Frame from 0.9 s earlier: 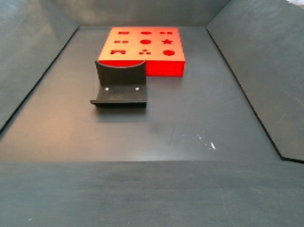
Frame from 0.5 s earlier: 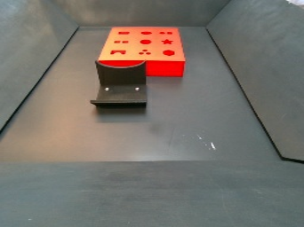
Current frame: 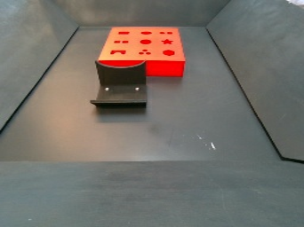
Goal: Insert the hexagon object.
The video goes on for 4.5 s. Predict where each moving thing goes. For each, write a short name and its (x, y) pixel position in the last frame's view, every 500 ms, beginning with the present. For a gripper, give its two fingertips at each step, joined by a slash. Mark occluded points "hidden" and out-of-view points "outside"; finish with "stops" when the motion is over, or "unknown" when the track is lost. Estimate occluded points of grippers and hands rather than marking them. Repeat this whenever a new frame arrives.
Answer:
brown hexagonal peg: hidden (158, 1) (161, 15) (169, 24) (170, 30) (172, 33) (172, 34) (170, 36) (168, 38) (172, 48)
robot gripper: outside outside (152, 8)/(169, 5) (161, 18)/(177, 16) (163, 25)/(178, 23) (165, 29)/(179, 27) (165, 30)/(180, 27) (164, 32)/(178, 29) (161, 34)/(176, 32) (165, 45)/(179, 42)

